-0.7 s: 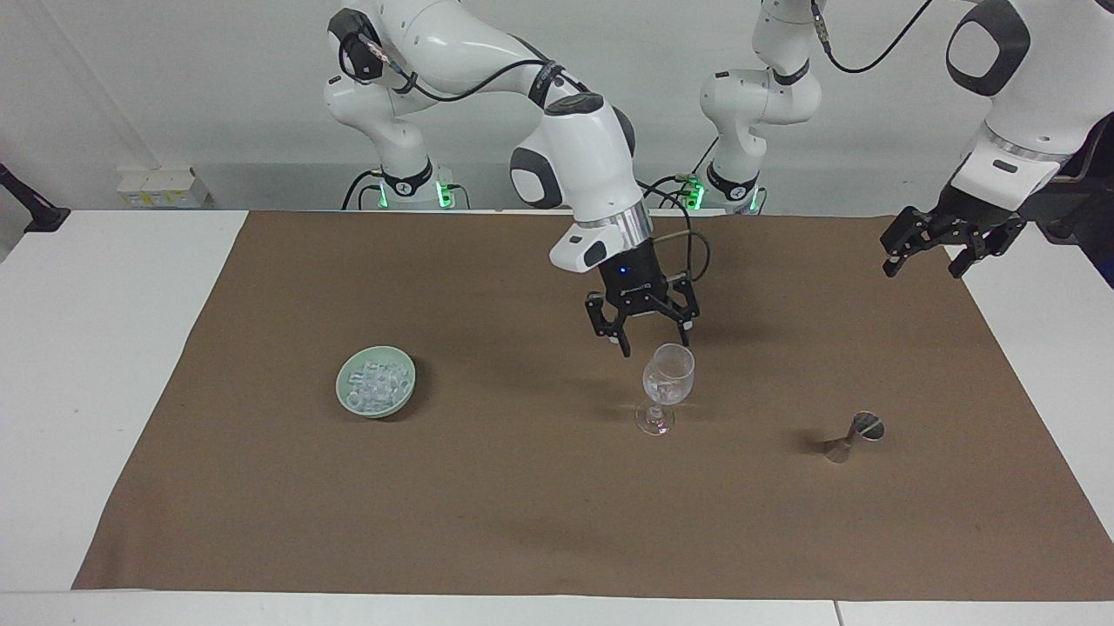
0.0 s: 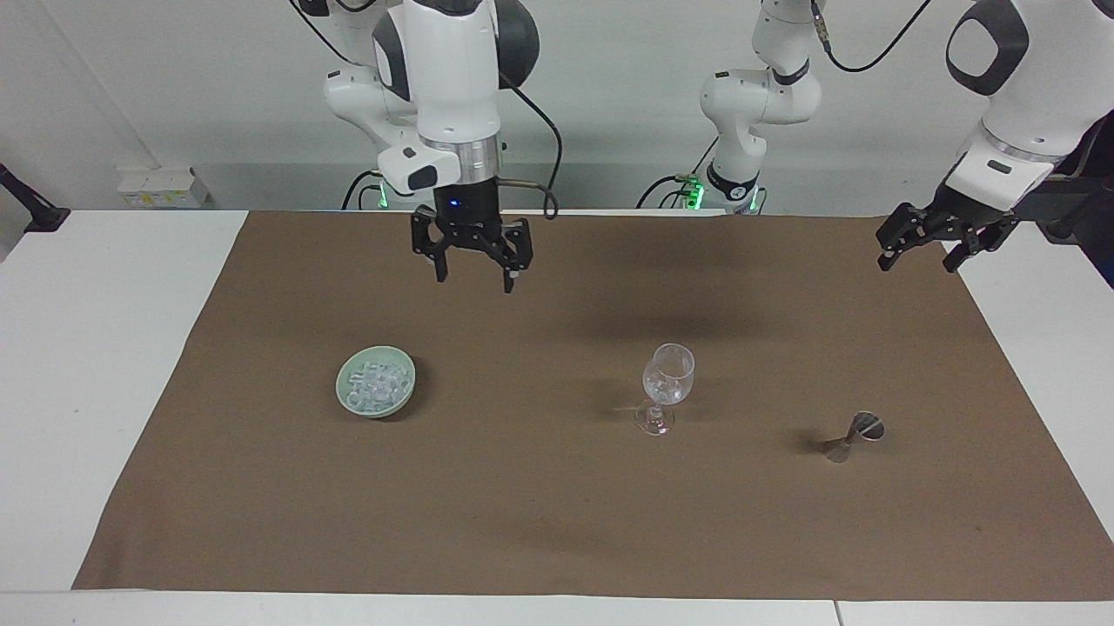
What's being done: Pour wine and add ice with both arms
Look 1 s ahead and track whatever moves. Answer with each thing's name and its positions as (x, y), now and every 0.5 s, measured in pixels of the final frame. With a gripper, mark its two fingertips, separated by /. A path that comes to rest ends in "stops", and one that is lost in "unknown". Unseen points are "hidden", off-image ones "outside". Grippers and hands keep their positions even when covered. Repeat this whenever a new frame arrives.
robot's right gripper: (449, 280)/(510, 290) (305, 206)/(370, 215) (296, 213)/(357, 219)

